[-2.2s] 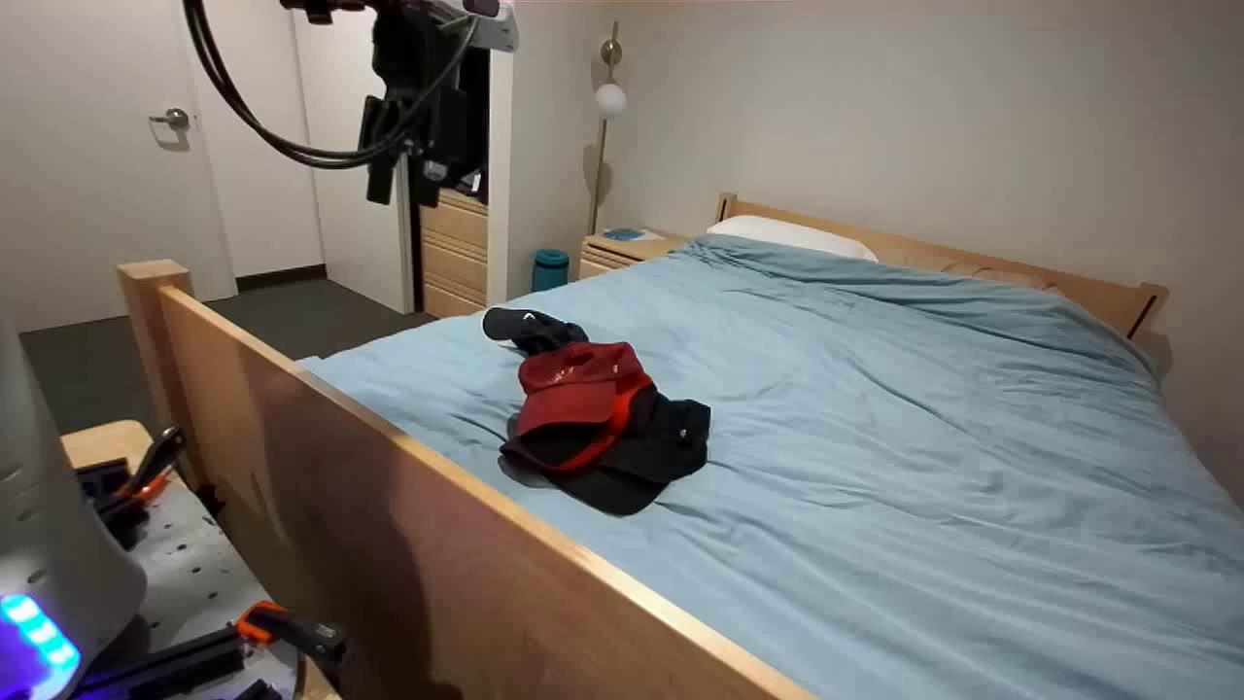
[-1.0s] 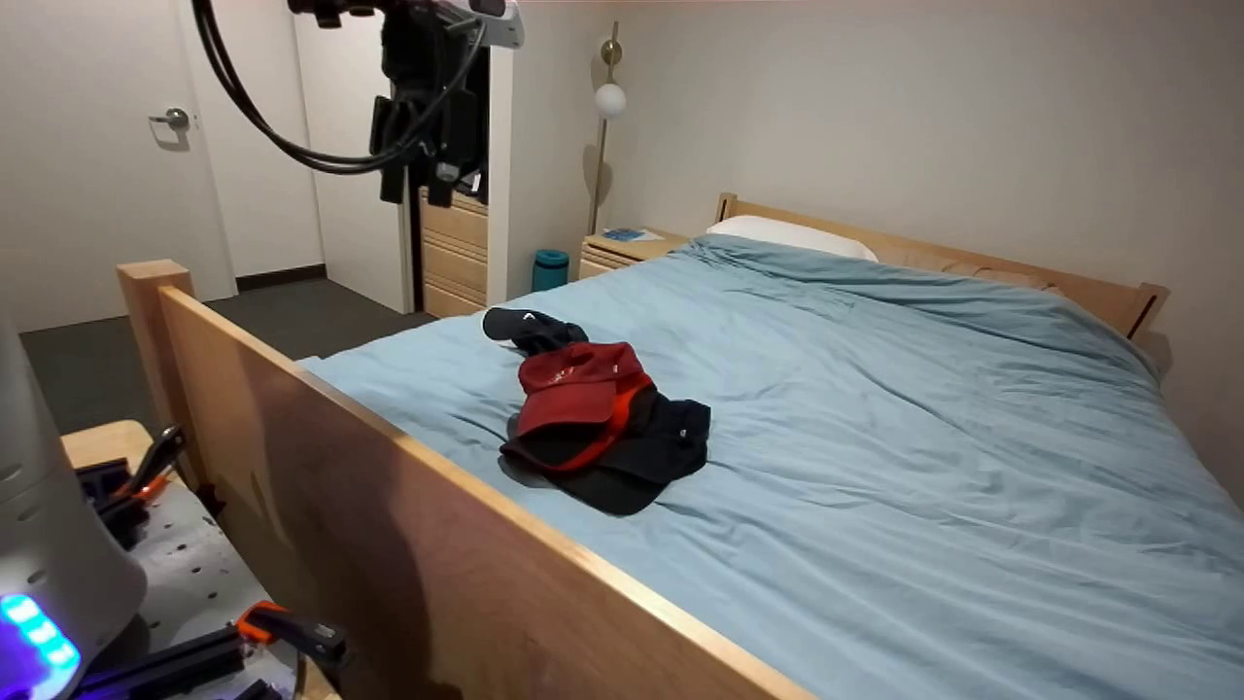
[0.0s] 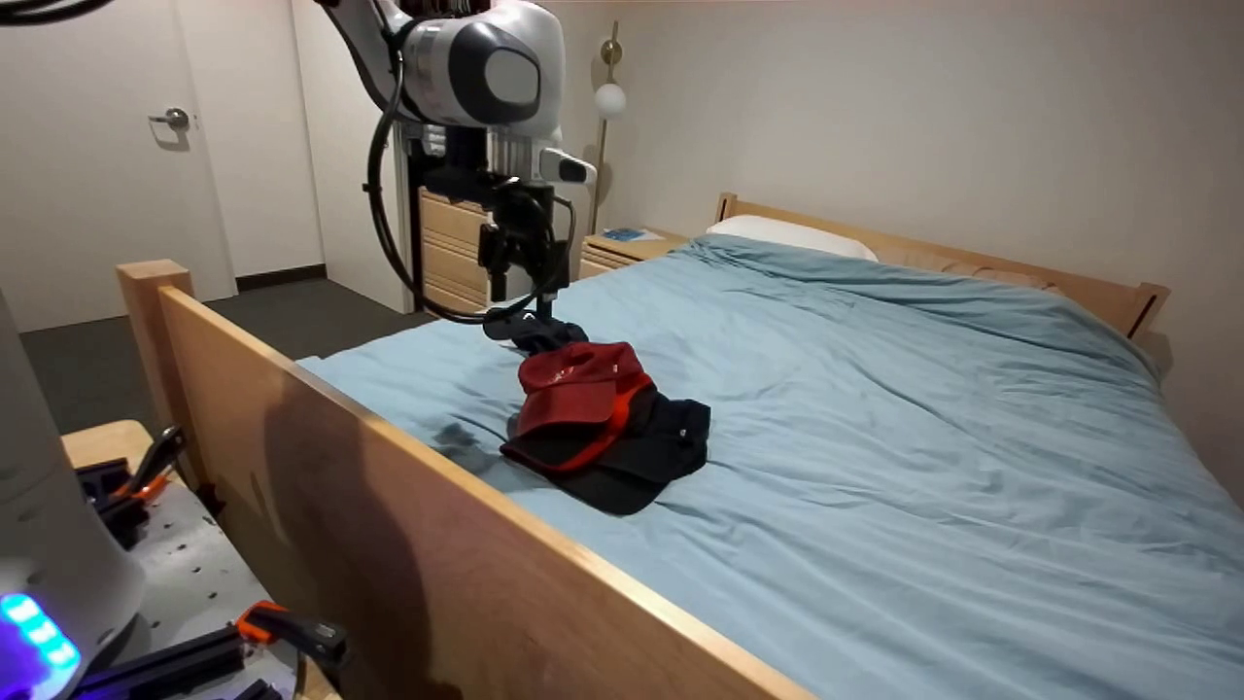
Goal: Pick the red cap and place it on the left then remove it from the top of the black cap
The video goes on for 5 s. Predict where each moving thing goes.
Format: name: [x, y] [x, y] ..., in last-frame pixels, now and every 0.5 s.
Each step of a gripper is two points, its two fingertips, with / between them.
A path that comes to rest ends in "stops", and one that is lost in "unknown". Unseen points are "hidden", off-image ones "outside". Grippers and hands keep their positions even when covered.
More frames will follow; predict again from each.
dark red cap: [577, 387] [577, 387] [577, 387] [577, 387] [577, 388] [574, 387] [564, 365] [533, 295] [513, 260] [507, 277] [503, 305]
black and orange cap: [579, 422] [579, 422] [579, 422] [579, 422] [579, 423] [576, 421] [566, 396] [536, 322] [517, 285] [510, 302] [507, 330]
gripper: [542, 318]/[501, 302] [546, 323]/[505, 307] [572, 343]/[530, 327] [604, 359]/[562, 344] [629, 371]/[587, 359] [608, 375]/[587, 367] [595, 364]/[592, 362] [562, 290]/[561, 288] [536, 250]/[536, 247] [535, 270]/[536, 268] [524, 305]/[527, 304]

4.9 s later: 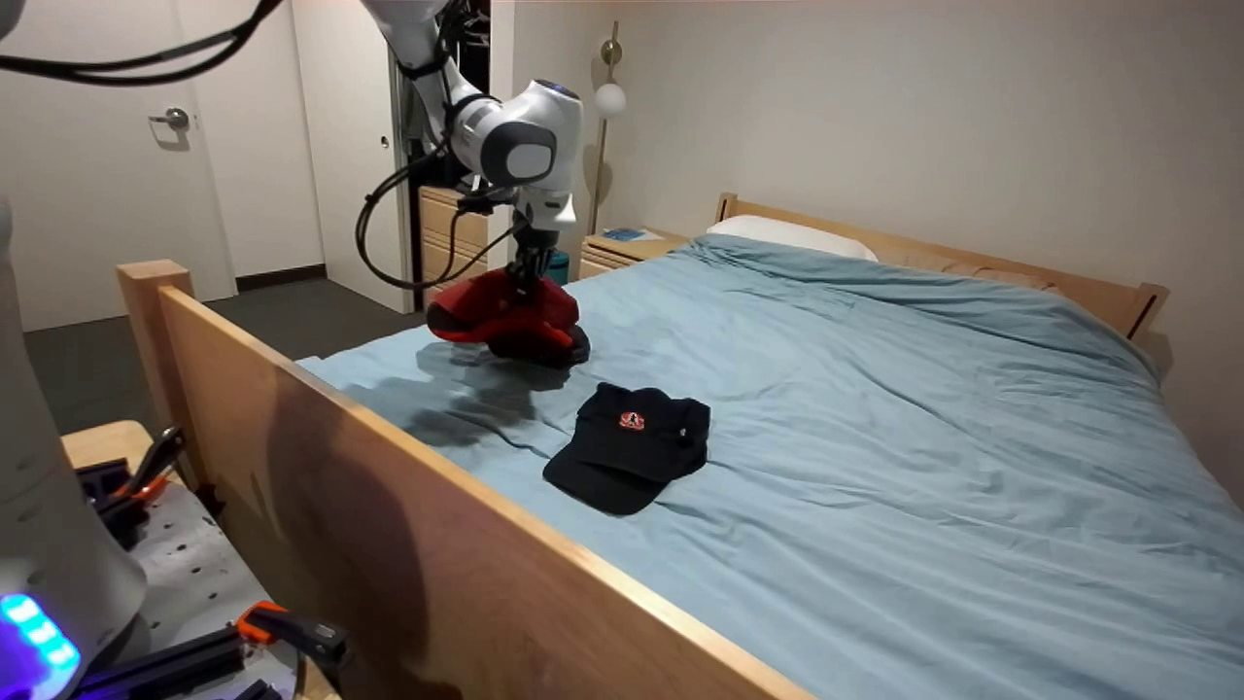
dark red cap: [503, 303] [503, 312] [502, 319] [500, 326] [500, 328] [500, 324] [500, 323] [500, 323] [493, 322] stops
black and orange cap: [507, 329] [507, 338] [506, 344] [504, 350] [503, 352] [503, 352] [503, 352] [503, 352] [497, 351] stops
gripper: [524, 303]/[527, 301] [523, 312]/[526, 310] [518, 327]/[521, 326] [509, 330]/[518, 327] [499, 330]/[526, 320] [496, 322]/[531, 308] [496, 322]/[526, 309] [503, 324]/[517, 318] [504, 304]/[507, 303] [486, 300]/[489, 299] [493, 318]/[495, 316]

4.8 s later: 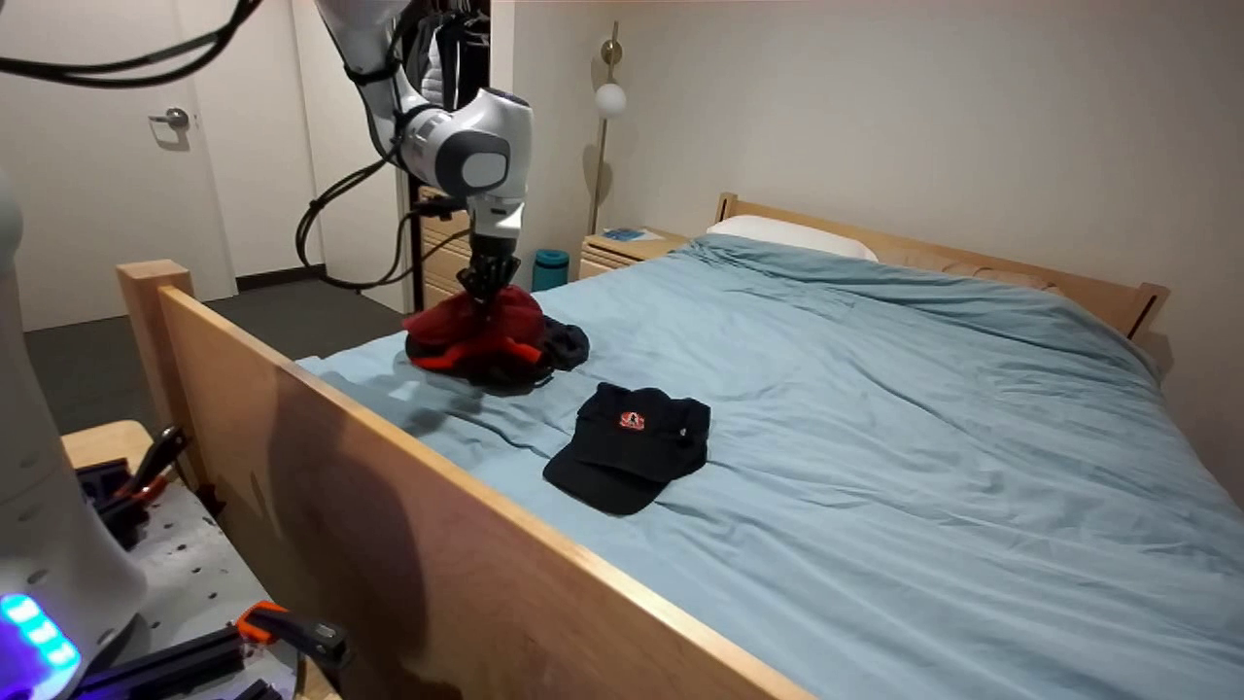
dark red cap: [476, 321] [498, 325] [505, 327] [505, 327] [505, 327] [505, 327] [505, 327] [505, 327] [497, 329] [489, 331] [480, 332]
black and orange cap: [482, 350] [502, 356] stops
gripper: [485, 313]/[488, 311] [506, 318]/[509, 317] [510, 318]/[515, 316] [502, 320]/[524, 308] [502, 316]/[535, 297] [506, 314]/[533, 297] [511, 307]/[522, 300] [511, 309]/[513, 308] [518, 290]/[520, 289] [501, 276]/[502, 276] [456, 309]/[458, 308]

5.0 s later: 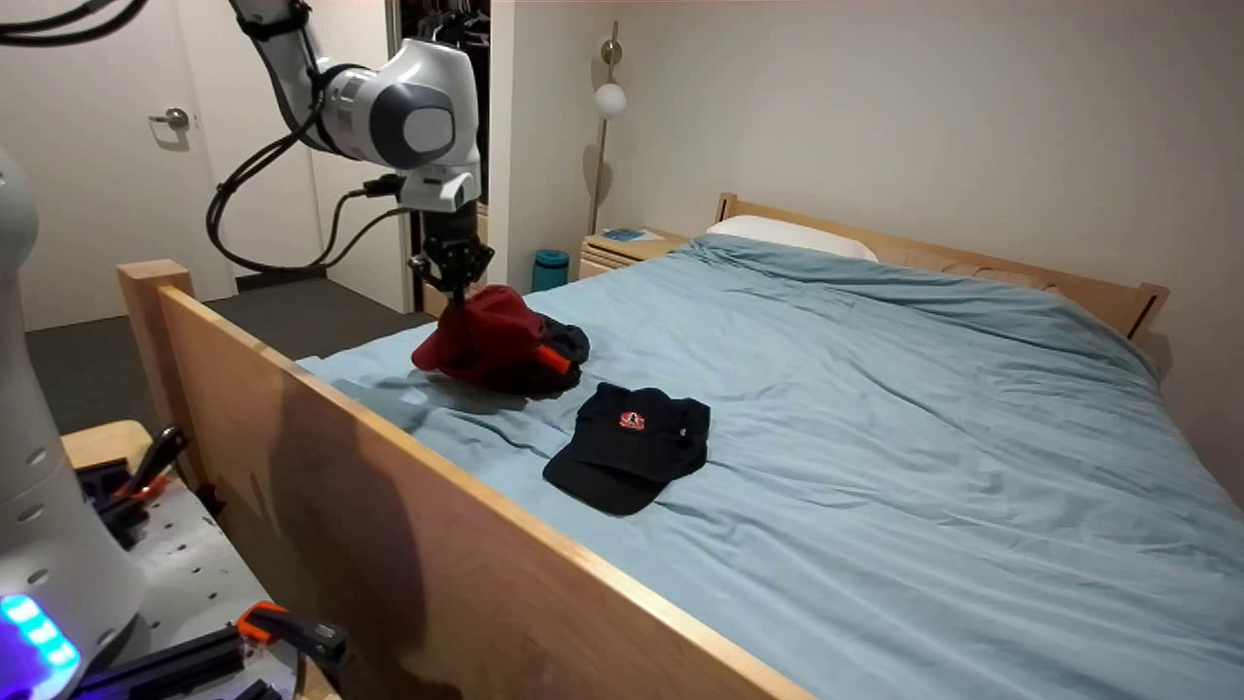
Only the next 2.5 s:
dark red cap: [480, 332] [457, 351] [434, 375] [432, 384] stops
gripper: [456, 309]/[458, 308] [404, 326]/[407, 325] [393, 346]/[395, 346] [394, 341]/[411, 340] [404, 312]/[442, 301] [487, 268]/[514, 255]

